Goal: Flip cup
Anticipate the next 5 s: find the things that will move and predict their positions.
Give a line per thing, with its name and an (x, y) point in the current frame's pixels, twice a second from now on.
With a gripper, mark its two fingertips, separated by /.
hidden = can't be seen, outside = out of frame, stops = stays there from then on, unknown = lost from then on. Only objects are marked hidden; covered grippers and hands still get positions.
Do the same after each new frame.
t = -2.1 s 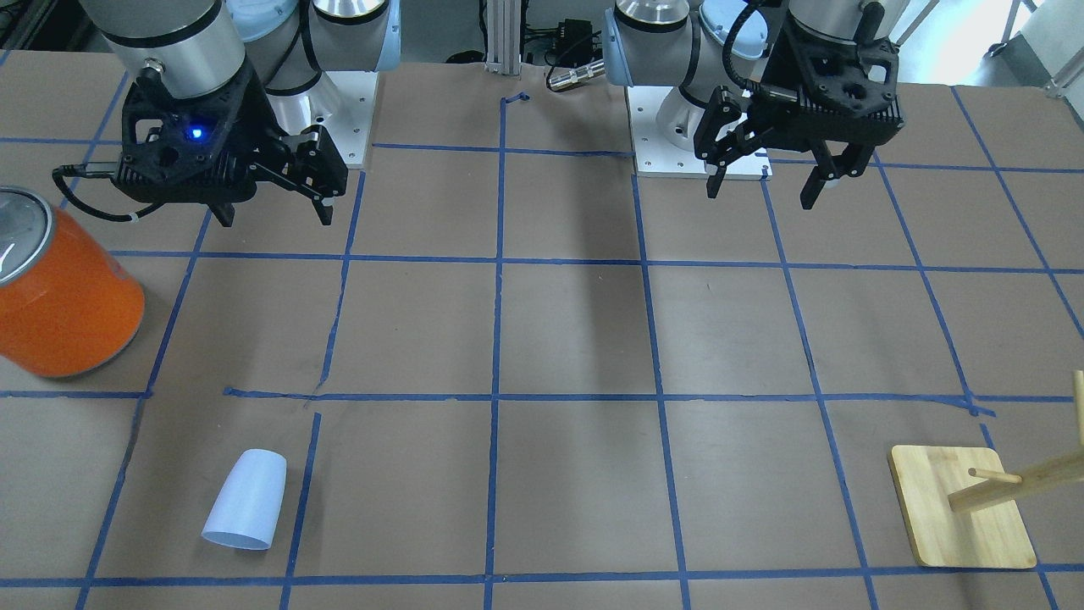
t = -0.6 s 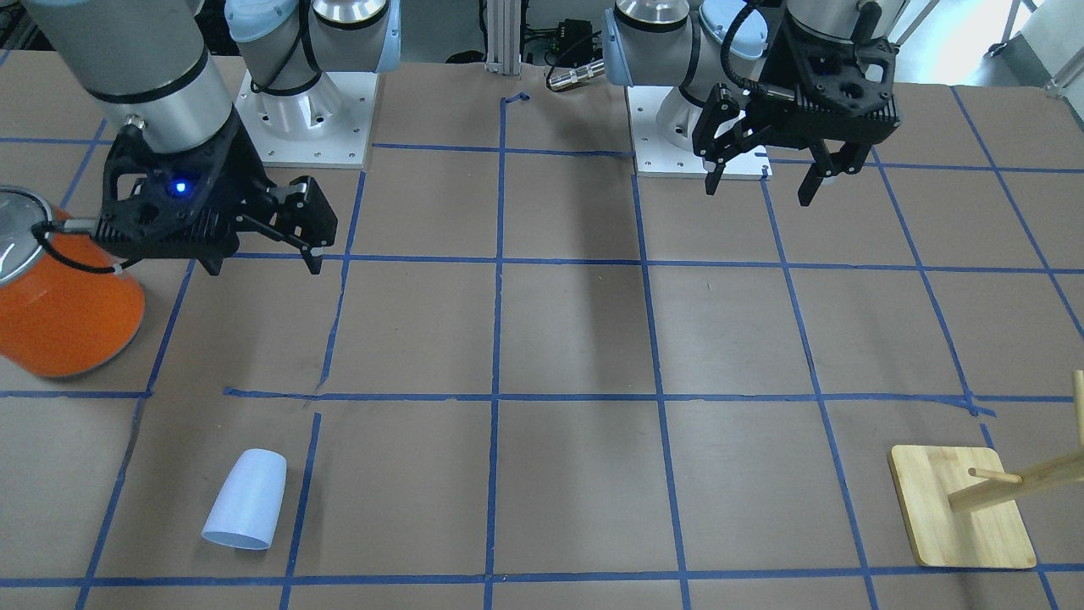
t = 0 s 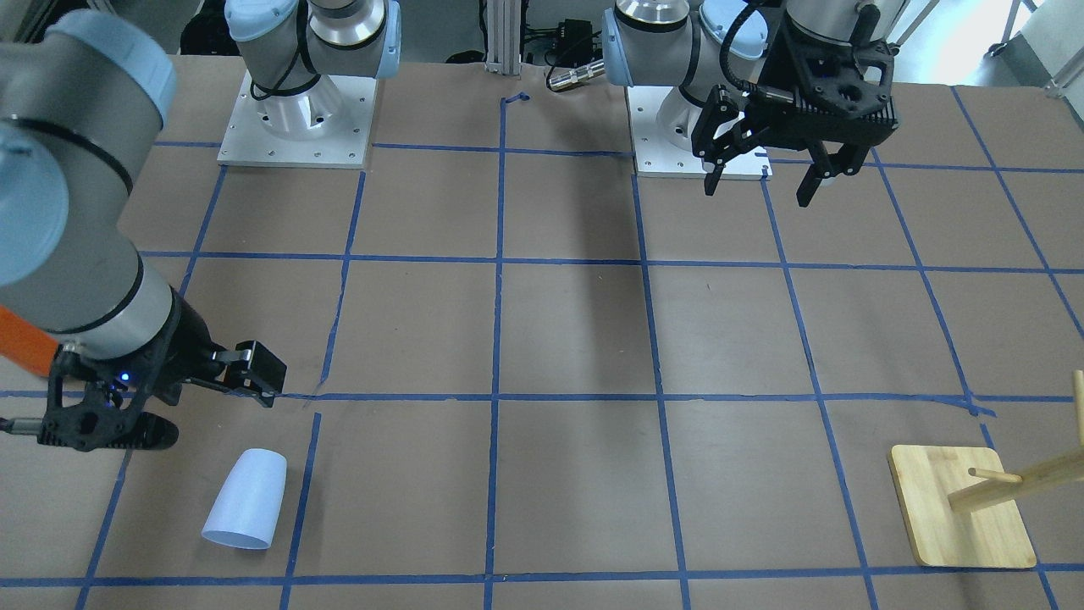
light blue cup: (246, 500) (248, 500) (251, 500) (259, 499) (272, 497) (352, 479) (444, 458) (528, 438) (523, 430) (529, 424) (539, 421)
robot's right gripper: (268, 398)/(180, 395) (273, 480)/(196, 479) (288, 508)/(218, 507) (290, 512)/(225, 511) (301, 504)/(238, 512) (424, 471)/(370, 507) (528, 416)/(506, 467) (539, 407)/(540, 459) (529, 398)/(531, 448) (537, 394)/(539, 445) (541, 390)/(544, 443)

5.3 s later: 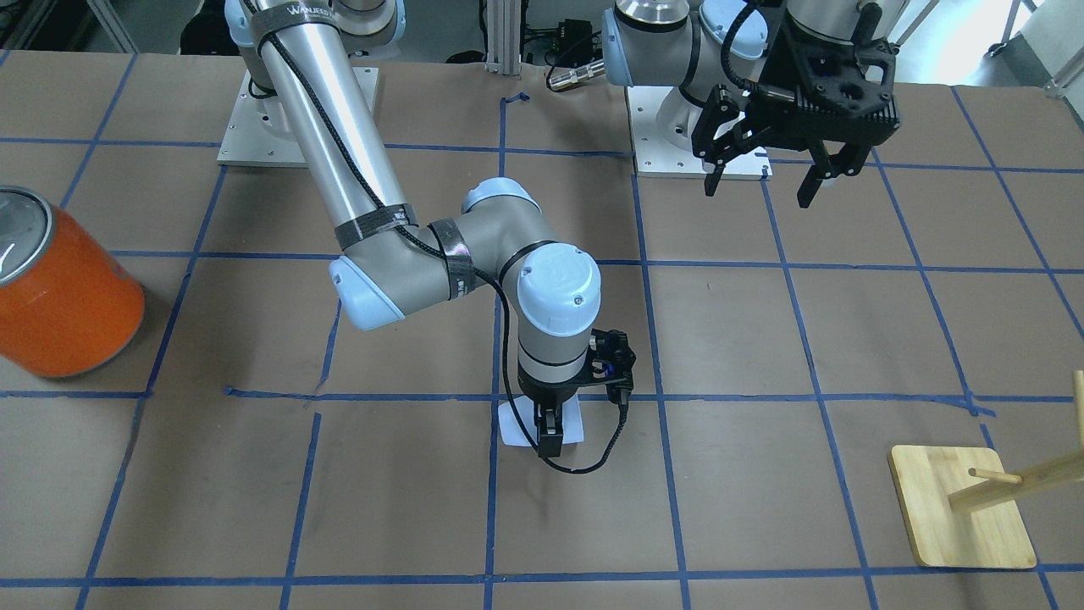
robot's left gripper: (796, 204)/(710, 194) (796, 204)/(710, 193) (802, 203)/(716, 193) (780, 254)/(704, 244) (721, 326)/(659, 318) (663, 360)/(611, 353) (638, 395)/(592, 394) (610, 415)/(566, 419) (580, 413)/(539, 421) (577, 417)/(538, 426) (564, 421)/(540, 426)
robot's right gripper: (543, 384)/(546, 443) (545, 347)/(544, 408) (518, 231)/(497, 291) (458, 168)/(402, 219) (309, 189)/(214, 222) (281, 188)/(180, 192) (283, 187)/(186, 179) stops

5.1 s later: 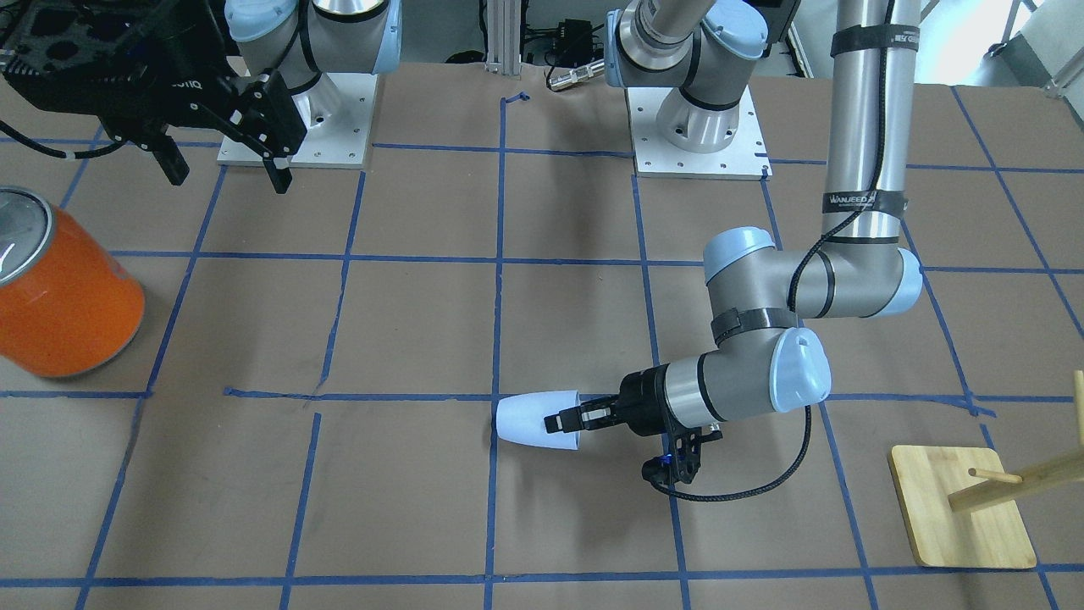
light blue cup: (539, 420) (550, 419) (580, 426) (645, 447) (711, 468) (764, 489) (787, 508) stops
robot's left gripper: (558, 422)/(542, 426) (553, 424)/(549, 426) (574, 425)/(570, 426) (657, 439)/(653, 439) (719, 459)/(713, 459) (738, 489)/(732, 488) (763, 507)/(757, 506) (767, 506)/(748, 503) (794, 488)/(722, 476) (793, 398)/(714, 387) (771, 263)/(686, 255)

